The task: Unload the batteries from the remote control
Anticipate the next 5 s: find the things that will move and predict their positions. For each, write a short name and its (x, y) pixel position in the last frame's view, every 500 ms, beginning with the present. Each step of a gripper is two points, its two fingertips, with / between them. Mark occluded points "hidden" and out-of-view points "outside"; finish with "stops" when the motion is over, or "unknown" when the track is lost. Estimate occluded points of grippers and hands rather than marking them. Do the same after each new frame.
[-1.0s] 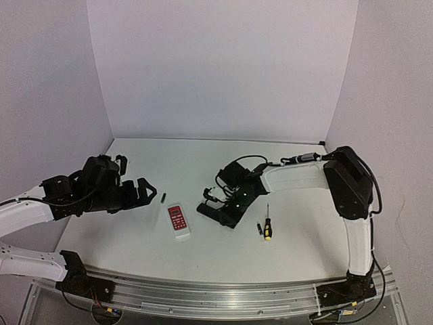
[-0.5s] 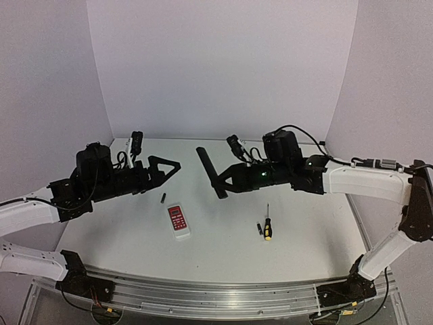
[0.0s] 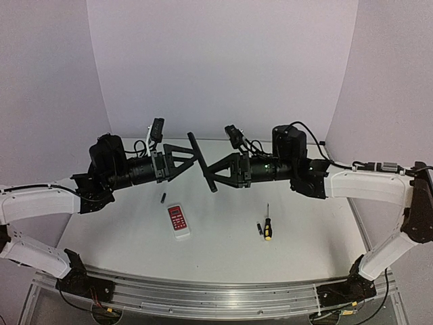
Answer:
black remote control: (202, 162) (200, 162) (196, 163) (156, 198) (135, 223) (134, 229) stops
white and red remote control: (178, 221) (178, 221) (178, 221) (178, 221) (178, 221) (178, 221) (178, 221) hidden (162, 220) stops
robot's left gripper: (192, 161)/(199, 154) (196, 155)/(198, 148) (197, 155)/(199, 150) (148, 187)/(158, 182) (125, 219)/(135, 217) (126, 224)/(142, 220) (119, 212)/(144, 204) (107, 206)/(131, 193) (106, 206)/(130, 194) (117, 196)/(141, 186) (117, 196)/(141, 186)
robot's right gripper: (205, 173)/(207, 175) (201, 173)/(202, 175) (199, 172)/(201, 176) (233, 183)/(251, 186) (247, 208)/(268, 208) (227, 210)/(248, 206) (182, 226)/(203, 216) (172, 234)/(192, 224) (172, 221)/(181, 218) (195, 213)/(197, 212) (231, 211)/(253, 209)

